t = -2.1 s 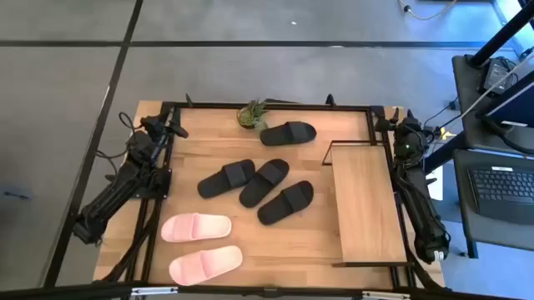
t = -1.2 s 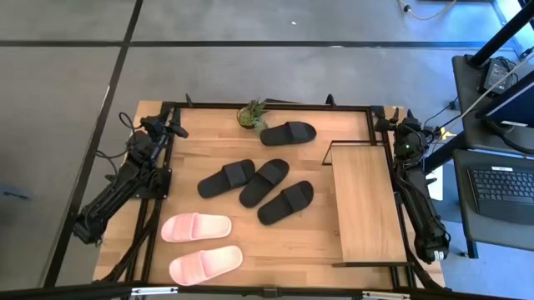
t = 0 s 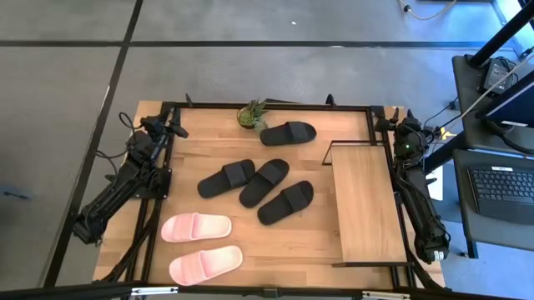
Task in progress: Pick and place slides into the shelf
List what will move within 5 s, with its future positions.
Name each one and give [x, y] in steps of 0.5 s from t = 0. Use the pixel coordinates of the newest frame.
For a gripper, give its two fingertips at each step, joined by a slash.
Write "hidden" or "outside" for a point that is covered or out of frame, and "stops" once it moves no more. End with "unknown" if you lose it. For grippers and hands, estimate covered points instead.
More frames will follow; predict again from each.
robot's left gripper: [172, 107]/[180, 109] [172, 107]/[180, 109] [172, 107]/[180, 109] [172, 107]/[180, 109] [172, 107]/[181, 109] [173, 107]/[182, 110] [173, 107]/[182, 110] [173, 107]/[182, 110] [173, 107]/[182, 110] [173, 108]/[182, 110] [184, 109]/[191, 114]

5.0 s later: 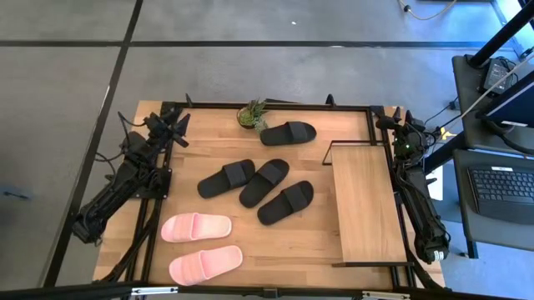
black slide sandal: [288, 133] [288, 133] [288, 133] [288, 133] [288, 133] [288, 133] [288, 133] [291, 132] [292, 131] [291, 129] [295, 121]
robot's left gripper: [184, 109]/[191, 114] [188, 99]/[195, 107] [221, 99]/[227, 109] [246, 103]/[249, 114] [259, 126]/[258, 136] [261, 139]/[259, 149] [263, 137]/[260, 146] [269, 134]/[266, 142] [271, 133]/[267, 141] [270, 137]/[269, 139] [271, 132]/[270, 134]

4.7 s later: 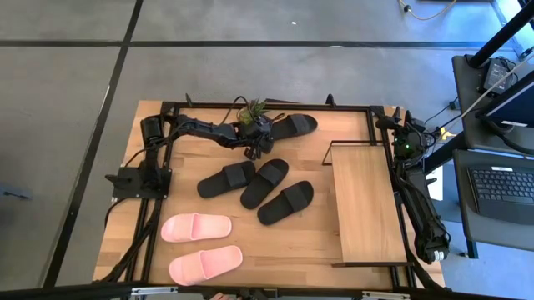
black slide sandal: [290, 127] [298, 117] [306, 109] [317, 110] [306, 122] [294, 148] [290, 167] [302, 171] [315, 171] [321, 171] [328, 172]
robot's left gripper: [270, 136]/[269, 138] [273, 127]/[273, 129] [284, 120]/[283, 122] [294, 121]/[294, 123] [280, 135]/[280, 136] [265, 155]/[264, 156] [264, 167]/[263, 168] [275, 168]/[274, 169] [293, 171]/[292, 172] [309, 176]/[309, 177] [315, 174]/[314, 175]

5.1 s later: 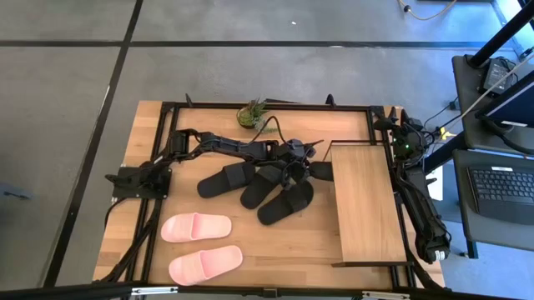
black slide sandal: [329, 172] [329, 172] [330, 173] [331, 174] [331, 174] [331, 174] [331, 174] [340, 178] stops
robot's left gripper: [315, 173]/[313, 175] [316, 172]/[313, 176] [317, 170]/[311, 177] [312, 170]/[306, 179] [290, 154]/[286, 163] [302, 160]/[301, 169] [299, 170]/[299, 179] [312, 176]/[311, 185] [309, 172]/[309, 181] [294, 156]/[294, 166] [278, 134]/[280, 143]

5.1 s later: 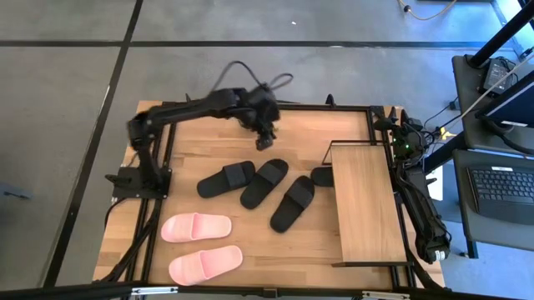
black slide sandal: [226, 178] [226, 178] [226, 178] [226, 178] [226, 178] [226, 178] [228, 175] [230, 172] [232, 168] [257, 173] [279, 180]
robot's left gripper: [274, 128]/[276, 138] [245, 128]/[249, 136] [232, 151]/[236, 160] [230, 166]/[228, 177] [230, 167]/[226, 176] [234, 168]/[230, 177] [234, 167]/[230, 175] [233, 169]/[233, 170] [240, 153]/[240, 153] [268, 160]/[267, 160] [295, 171]/[295, 171]

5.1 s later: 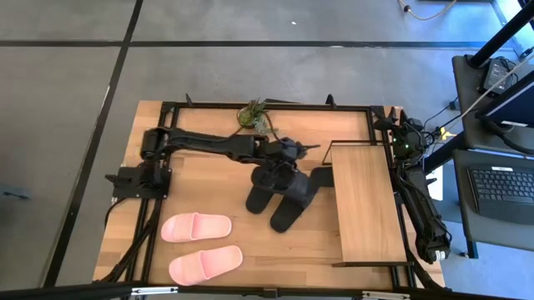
black slide sandal: [284, 182] [301, 189] [307, 194] stops
robot's left gripper: [299, 173]/[299, 173] [315, 181]/[315, 182] [321, 187]/[321, 187] [323, 183]/[320, 185] [323, 181]/[318, 186] [317, 174]/[311, 181] [286, 155]/[281, 164] [276, 170]/[271, 178] [282, 169]/[276, 177] [283, 176]/[275, 180] [284, 177]/[278, 181]

